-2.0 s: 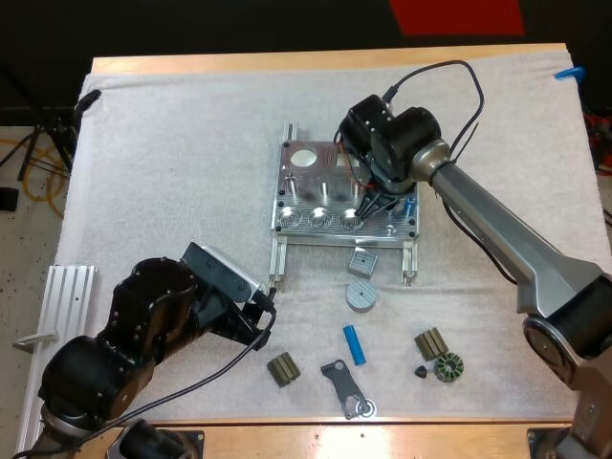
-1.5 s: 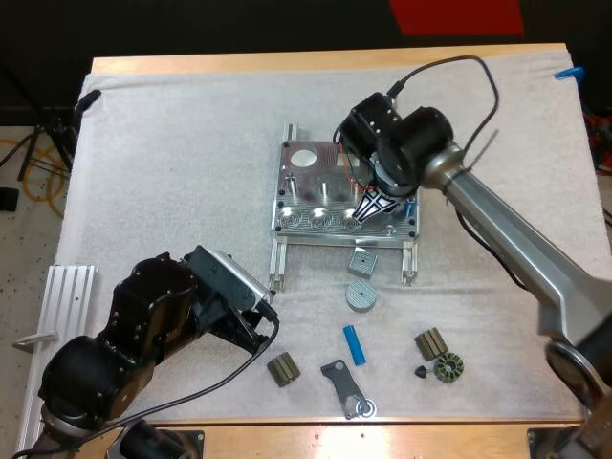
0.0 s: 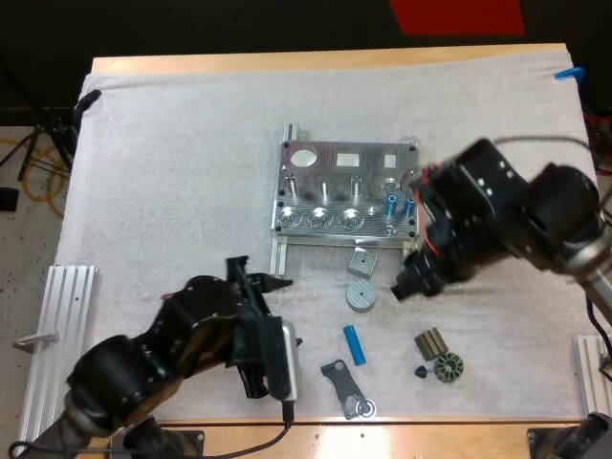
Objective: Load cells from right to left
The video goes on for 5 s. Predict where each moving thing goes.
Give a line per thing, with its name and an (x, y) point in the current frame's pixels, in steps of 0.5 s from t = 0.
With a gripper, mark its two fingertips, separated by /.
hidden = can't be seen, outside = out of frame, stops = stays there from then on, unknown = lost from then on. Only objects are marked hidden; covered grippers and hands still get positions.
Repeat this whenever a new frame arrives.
blue cylindrical cell: (355, 344) (355, 344) (355, 344) (355, 344) (355, 344) hidden hidden hidden hidden hidden (322, 293)
robot's left gripper: (291, 282)/(306, 336) (319, 290)/(316, 342) (337, 296)/(315, 339) (352, 296)/(327, 334) (369, 303)/(340, 337) (378, 319)/(347, 350) (383, 319)/(352, 348) (370, 330)/(360, 339) (363, 318)/(357, 330) (354, 297)/(353, 311) (326, 285)/(328, 300)
robot's right gripper: (400, 281)/(420, 254) (435, 327)/(455, 299) (450, 334)/(469, 305) (450, 335)/(469, 304) (450, 335)/(469, 304) (450, 335)/(469, 304) (450, 335)/(469, 304) (450, 335)/(469, 304) (457, 327)/(477, 296) (433, 302)/(456, 274) (397, 289)/(419, 267)

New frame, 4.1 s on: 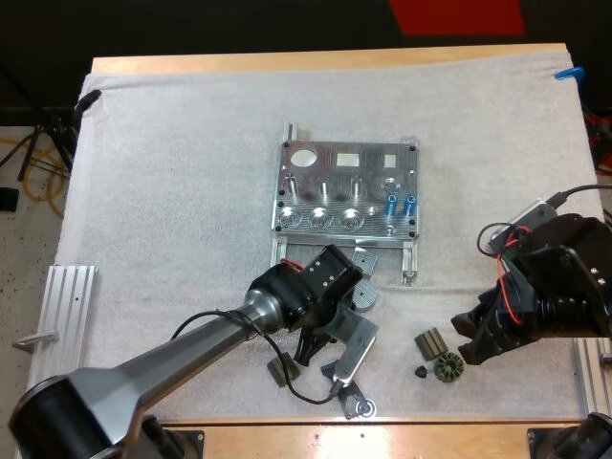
blue cylindrical cell: hidden hidden (322, 293) (318, 291) (320, 291) (320, 290) (320, 290) (320, 290) (319, 292) (335, 290) (355, 287)
robot's left gripper: (362, 314)/(357, 326) (346, 296)/(345, 310) (320, 280)/(322, 296) (312, 278)/(315, 294) (316, 278)/(319, 294) (317, 277)/(319, 293) (317, 277)/(319, 293) (316, 277)/(319, 293) (304, 270)/(318, 311) (278, 283)/(300, 322) (230, 283)/(266, 309)
robot's right gripper: (456, 325)/(476, 293) (429, 300)/(452, 273) (389, 287)/(411, 265) (355, 287)/(373, 268) (329, 295)/(347, 277) (317, 294)/(335, 277) (321, 286)/(329, 280) (321, 286)/(328, 279) (322, 288)/(329, 280) (335, 300)/(342, 291) (355, 284)/(364, 273)

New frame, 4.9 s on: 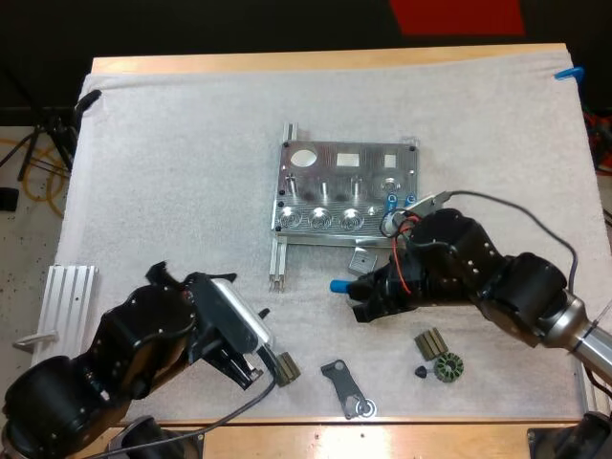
blue cylindrical cell: (351, 288) (370, 285) (386, 281) (400, 267) hidden hidden hidden hidden hidden hidden hidden
robot's left gripper: (238, 280)/(272, 310) (209, 300)/(248, 318) (224, 302)/(262, 317) (233, 287)/(271, 301) (236, 283)/(274, 297) (236, 281)/(274, 298) (240, 284)/(277, 301) stops
robot's right gripper: (350, 287)/(359, 277) (368, 285)/(376, 273) (386, 283)/(394, 270) (395, 271)/(403, 257) (395, 250)/(401, 235) (399, 215)/(401, 199) (385, 208)/(384, 193) (370, 205)/(367, 191) stops

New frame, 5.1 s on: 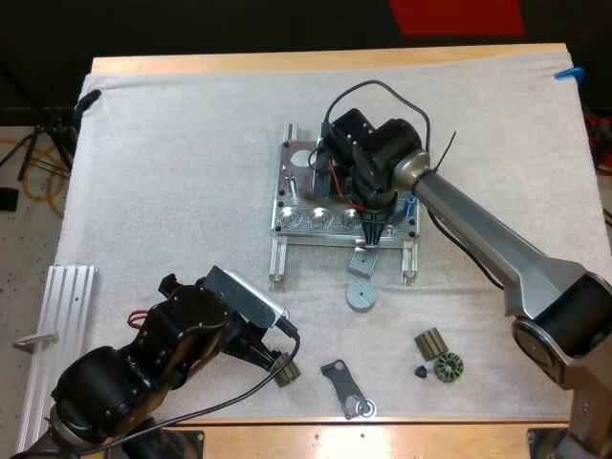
robot's right gripper: (374, 205)/(371, 192) (376, 205)/(373, 192) (373, 204)/(371, 191) (369, 202)/(368, 189) (361, 197)/(361, 170) (369, 172)/(369, 142) (372, 173)/(374, 145) (371, 183)/(374, 155) (371, 177)/(376, 149) (369, 187)/(376, 159) (370, 195)/(376, 167)

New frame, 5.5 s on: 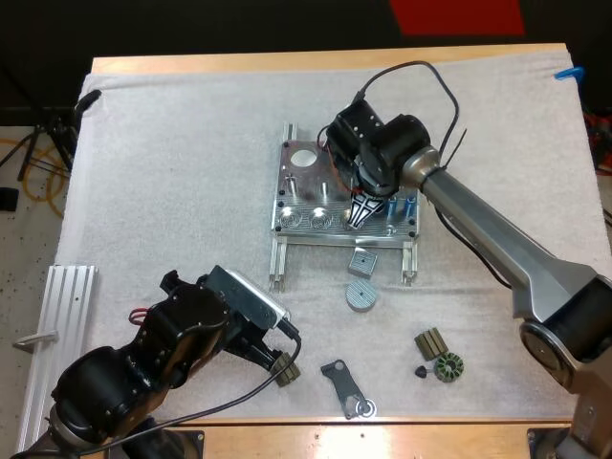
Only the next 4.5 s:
robot's left gripper: (243, 280)/(279, 300) (255, 257)/(288, 286) (269, 245)/(300, 279) (236, 213)/(270, 243) (194, 192)/(233, 215) (156, 203)/(198, 217) (149, 259)/(192, 272) (112, 318)/(158, 322) (113, 328)/(157, 329) (127, 336)/(169, 336)
robot's right gripper: (372, 194)/(379, 166) (387, 196)/(400, 168) (420, 183)/(439, 156) (439, 193)/(462, 166) (504, 220)/(534, 199) (542, 241)/(579, 223) (551, 277)/(590, 262) (557, 305)/(596, 291) (551, 327)/(588, 315) (543, 326)/(579, 313)

